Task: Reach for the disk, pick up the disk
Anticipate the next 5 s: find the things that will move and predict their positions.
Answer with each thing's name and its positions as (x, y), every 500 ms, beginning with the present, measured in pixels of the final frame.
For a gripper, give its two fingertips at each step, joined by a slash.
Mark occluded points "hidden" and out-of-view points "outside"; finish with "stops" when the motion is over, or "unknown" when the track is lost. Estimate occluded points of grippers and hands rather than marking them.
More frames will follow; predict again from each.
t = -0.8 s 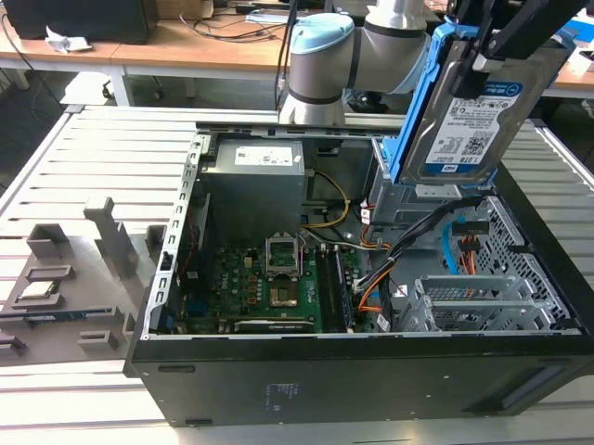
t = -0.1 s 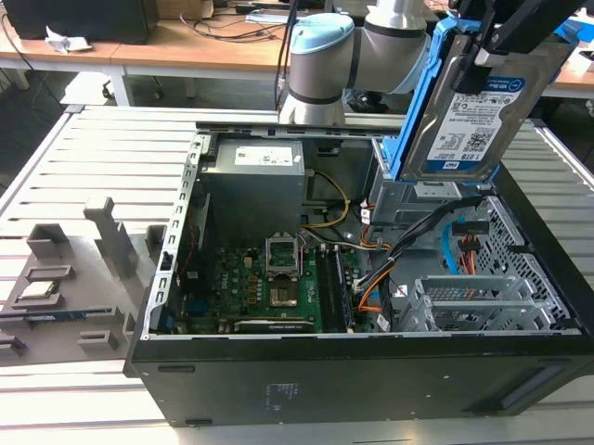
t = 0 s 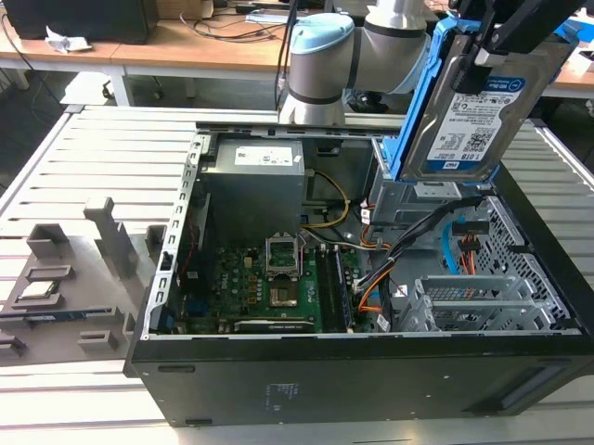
hard disk in blue caddy: (476, 105) (489, 119) (498, 131) (507, 143) (516, 156) (524, 169) (532, 178) (544, 189) (554, 200) (557, 211) (553, 221)
gripper: (459, 67)/(471, 83) (469, 80)/(483, 97) (480, 94)/(495, 113) (489, 105)/(506, 126) (499, 118)/(517, 140) (509, 130)/(529, 154) (518, 140)/(540, 166) (533, 149)/(556, 177) (547, 162)/(571, 191) (544, 173)/(567, 202) (540, 183)/(563, 212)

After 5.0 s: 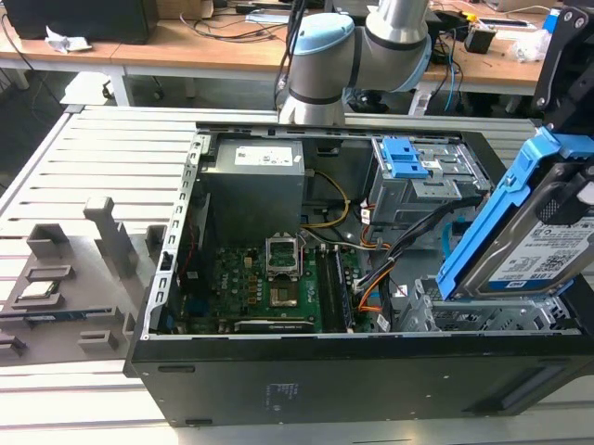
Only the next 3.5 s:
hard disk in blue caddy: (553, 221) (551, 227) (549, 234) (547, 241) (546, 249) (541, 249) (535, 243) (530, 235)
gripper: (540, 183)/(563, 212) (539, 189)/(561, 218) (536, 195)/(558, 225) (535, 204)/(556, 234) (537, 214)/(558, 244) (531, 214)/(550, 243) (524, 210)/(542, 237) (517, 200)/(534, 226)

